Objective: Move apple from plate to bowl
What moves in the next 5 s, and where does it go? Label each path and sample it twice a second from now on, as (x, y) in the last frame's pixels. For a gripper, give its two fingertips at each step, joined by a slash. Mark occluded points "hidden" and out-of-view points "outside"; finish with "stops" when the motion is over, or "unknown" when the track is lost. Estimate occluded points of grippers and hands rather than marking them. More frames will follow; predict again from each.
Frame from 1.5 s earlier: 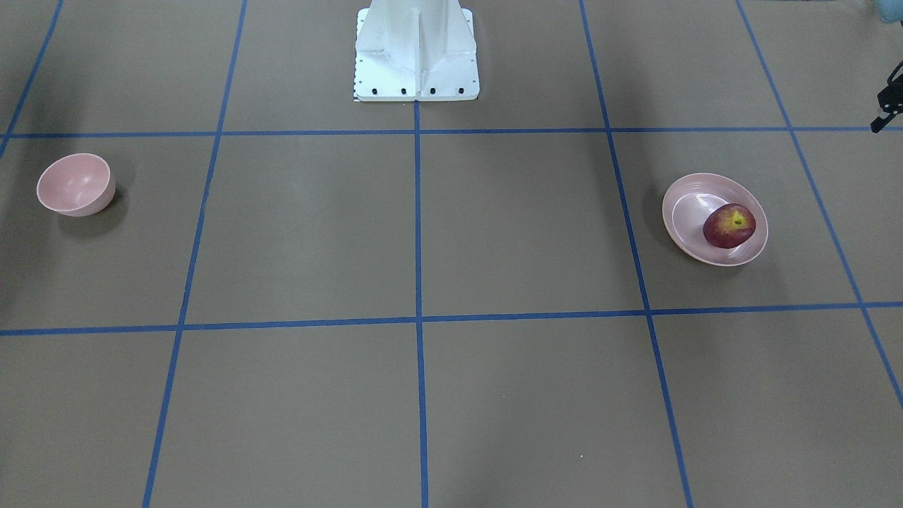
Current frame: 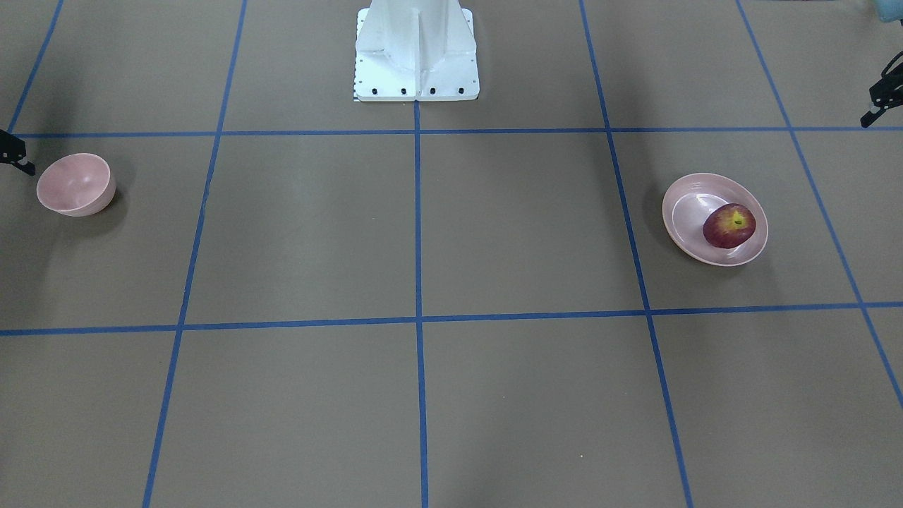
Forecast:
small pink bowl: (76, 185) (76, 185) (76, 185) (76, 185) (76, 185) (77, 184) (121, 194) (220, 226) (319, 258) (388, 280) (399, 283)
robot's left gripper: outside/(866, 126) outside/(866, 126) outside/(866, 127) outside/(866, 128) outside/(867, 128) outside/(868, 132) outside/(867, 133) outside/(859, 146) (852, 182)/(803, 169) (810, 195)/(762, 184) (797, 194)/(750, 185)
robot's right gripper: (33, 173)/outside (53, 175)/(5, 193) (66, 180)/(19, 198) (71, 192)/(27, 210) (69, 196)/(29, 212) (57, 203)/(46, 207) (49, 188)/(47, 189) (96, 223)/(94, 224) (265, 267)/(263, 267) (378, 278)/(376, 277) (390, 282)/(389, 281)

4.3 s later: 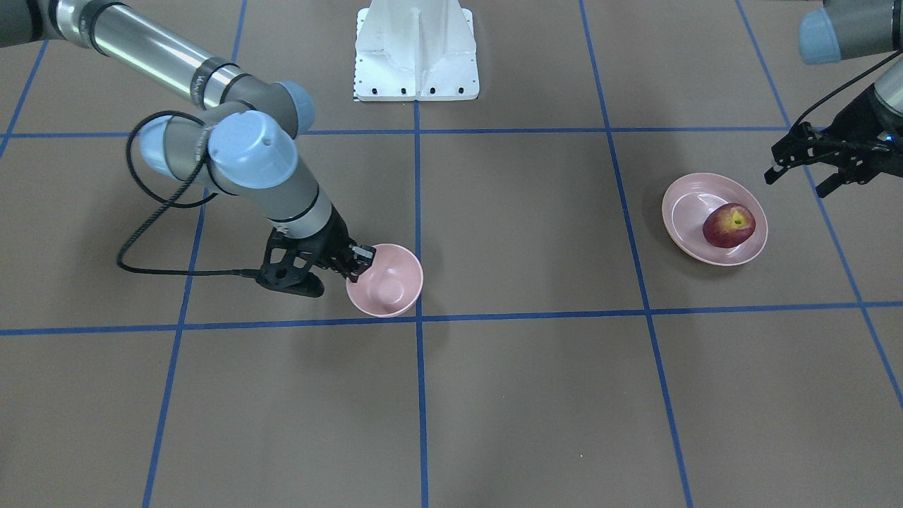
small pink bowl: (384, 279) (395, 282) (407, 285) (418, 288) stops
red apple: (729, 226) (729, 226) (729, 226) (729, 226) (729, 226) (729, 226) (705, 228) (671, 230) (636, 233) (546, 251) (423, 277)
robot's left gripper: (819, 195)/(770, 182) (799, 194)/(752, 185) (788, 197)/(740, 189) (770, 205)/(723, 199) (767, 218)/(720, 211) (762, 224)/(716, 218) (749, 228)/(704, 223) (724, 229)/(686, 222) (677, 234)/(638, 226) (557, 241)/(514, 237) (444, 269)/(399, 272)
robot's right gripper: (353, 278)/(352, 277) (391, 281)/(389, 280) (389, 282)/(387, 282) (390, 282)/(386, 282) (406, 283)/(372, 277) (410, 281)/(362, 273) (406, 280)/(358, 272) (319, 265)/(270, 260) (149, 248)/(97, 252) (29, 230)/outside (5, 223)/outside

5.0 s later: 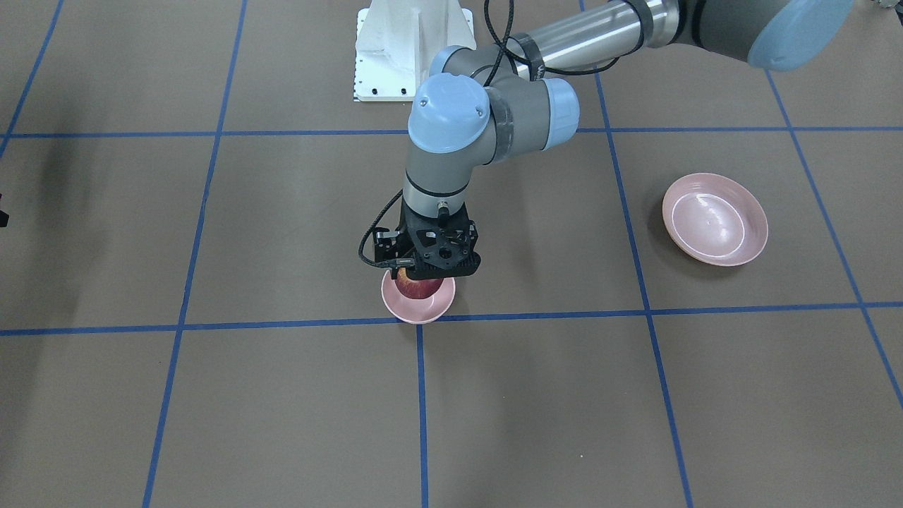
robot's left gripper: (443, 270)/(398, 273) (439, 281)/(395, 285) (439, 280)/(393, 283) (472, 259)/(422, 259) (626, 216)/(577, 206) (808, 206)/(752, 191) outside/(847, 172) outside/(867, 156) outside/(873, 159) outside/(889, 154) outside/(891, 151)
robot's right gripper: (5, 223)/outside (5, 223)/outside (4, 223)/outside (3, 224)/outside outside outside outside outside outside outside outside

